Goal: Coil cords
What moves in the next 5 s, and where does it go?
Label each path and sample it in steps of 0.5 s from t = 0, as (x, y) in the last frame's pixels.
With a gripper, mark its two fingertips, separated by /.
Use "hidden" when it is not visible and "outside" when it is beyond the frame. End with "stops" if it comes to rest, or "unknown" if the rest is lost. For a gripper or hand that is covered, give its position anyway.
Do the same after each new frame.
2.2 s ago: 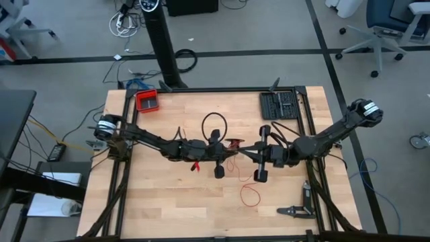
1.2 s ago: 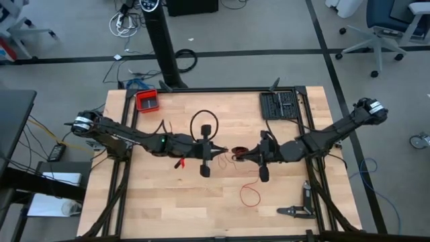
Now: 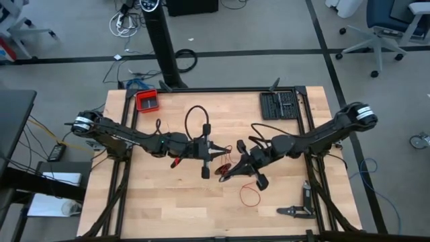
red wire spool: (224, 172) (222, 167) (227, 163) (230, 163) (232, 165) (234, 166) (239, 162) (240, 159) (238, 156) (236, 155) (235, 154)
robot's left gripper: (231, 151)/(231, 152) (231, 153)/(231, 154) (234, 160)/(234, 161) (233, 159)/(233, 164) (233, 160)/(232, 165) (229, 160)/(229, 164) (229, 155)/(228, 160) (229, 154)/(228, 158) (230, 152)/(230, 157) (231, 151)/(231, 156) (231, 153)/(231, 153)
robot's right gripper: (229, 174)/(229, 174) (229, 169)/(229, 169) (232, 166)/(232, 166) (234, 166)/(234, 166) (240, 169)/(240, 169) (242, 170)/(242, 169) (246, 167)/(246, 167) (245, 162)/(245, 161) (244, 159)/(244, 159) (240, 158)/(240, 158) (240, 160)/(239, 157)

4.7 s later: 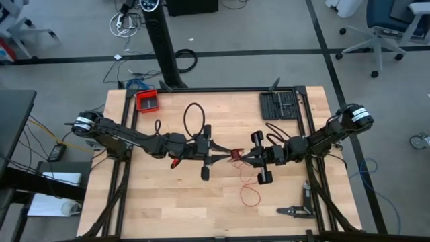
red wire spool: (235, 155) (235, 154) (236, 152) (236, 151) (236, 150) (236, 149) (237, 144) (235, 141) (234, 143) (236, 145) (230, 151)
robot's left gripper: (231, 152)/(231, 155) (231, 152)/(231, 152) (231, 150)/(231, 150) (231, 149)/(231, 149) (231, 149)/(231, 149) (232, 147)/(232, 147) (232, 141)/(232, 141) (230, 139)/(230, 139) (230, 141)/(230, 141) (231, 143)/(231, 143) (226, 148)/(226, 148)
robot's right gripper: (240, 158)/(240, 158) (244, 161)/(243, 157) (246, 155)/(247, 152) (242, 153)/(243, 150) (241, 152)/(242, 149) (234, 153)/(234, 153) (220, 161)/(220, 161) (217, 162)/(217, 162) (223, 156)/(223, 156) (238, 145)/(238, 145) (246, 148)/(248, 145)

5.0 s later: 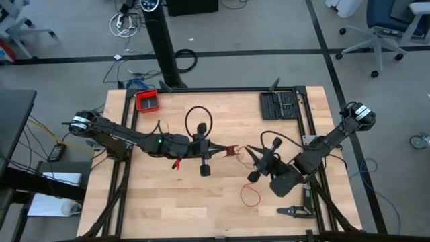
red wire spool: (230, 151) (232, 150) (232, 149) (232, 149) (232, 149) (232, 149) (232, 147) (234, 139) (228, 130) (228, 129) (231, 132)
robot's left gripper: (226, 148)/(226, 148) (227, 147)/(227, 147) (227, 146)/(227, 146) (227, 146)/(227, 146) (227, 146)/(227, 146) (227, 146)/(227, 146) (227, 146)/(227, 146) (229, 139)/(229, 139) (220, 126)/(220, 127) (221, 127)/(221, 127) (225, 130)/(225, 130)
robot's right gripper: (246, 148)/(248, 145) (246, 155)/(247, 153) (245, 155)/(246, 153) (241, 154)/(242, 152) (240, 153)/(241, 151) (238, 150)/(239, 148) (238, 150)/(238, 150) (237, 155)/(237, 155) (237, 166)/(237, 166) (243, 184)/(243, 183) (253, 180)/(254, 174)

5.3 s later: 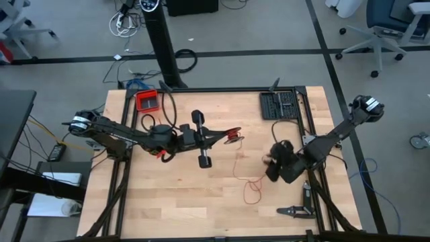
red wire spool: (233, 135) (236, 142) (234, 151) (236, 155) (239, 153) (239, 147) (241, 136) (234, 130) (222, 133) (228, 136) (222, 133)
robot's left gripper: (227, 133)/(227, 134) (230, 140)/(230, 140) (229, 148)/(229, 149) (231, 151)/(231, 151) (234, 151)/(234, 152) (234, 145)/(234, 151) (235, 145)/(235, 152) (235, 145)/(235, 151) (235, 147)/(235, 154) stops
robot's right gripper: (264, 162)/(267, 157) (243, 156)/(245, 148) (244, 155)/(245, 147) (245, 160)/(246, 152) (241, 158)/(242, 152) (243, 152)/(243, 152) (245, 141)/(245, 141) (238, 136)/(238, 136) (226, 139)/(226, 139) (232, 143)/(232, 142) (227, 139)/(227, 139)

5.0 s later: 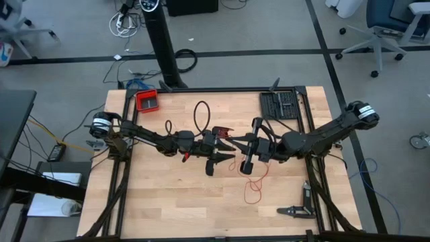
red wire spool: (222, 133) (223, 132) (223, 136) (222, 138) (227, 140) (232, 143) (238, 148) (237, 151) (232, 164) (231, 163) (231, 158)
thin red cord: (250, 173) (249, 173) (249, 175) (250, 175) (248, 175) (246, 175) (240, 172) (240, 174) (242, 176) stops
robot's left gripper: (235, 150)/(235, 156) (235, 151)/(235, 151) (235, 154)/(235, 156) (235, 153)/(235, 156) (235, 154)/(235, 154) (233, 152)/(233, 152) (222, 147)/(222, 147) (219, 152)/(219, 152) (218, 154)/(218, 154) (216, 163)/(216, 163) (217, 159)/(217, 159)
robot's right gripper: (227, 139)/(227, 139) (227, 139)/(227, 138) (228, 141)/(228, 141) (225, 143)/(225, 142) (226, 142)/(226, 142) (233, 148)/(233, 148) (242, 154)/(242, 153) (239, 156)/(239, 156) (233, 167)/(233, 167) (231, 162)/(231, 162) (233, 153)/(233, 153)

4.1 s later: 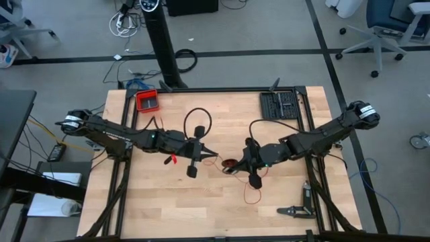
red wire spool: (230, 167) (231, 162) (231, 157) (231, 153) (229, 165) (224, 167) (222, 156) (225, 154) (228, 152) (227, 151) (226, 149)
robot's left gripper: (218, 155)/(218, 155) (216, 162)/(216, 162) (217, 158)/(217, 158) (217, 154)/(217, 154) (226, 150)/(226, 150) (231, 156)/(231, 156) (230, 163)/(230, 165) (231, 158)/(230, 161) stops
robot's right gripper: (233, 169)/(233, 169) (232, 162)/(232, 162) (233, 152)/(233, 152) (234, 152)/(234, 152) (234, 164)/(234, 164) (231, 168)/(230, 167) (228, 158)/(228, 157) (231, 156)/(231, 156) (234, 157)/(234, 157) (231, 156)/(231, 155) (232, 152)/(232, 152)

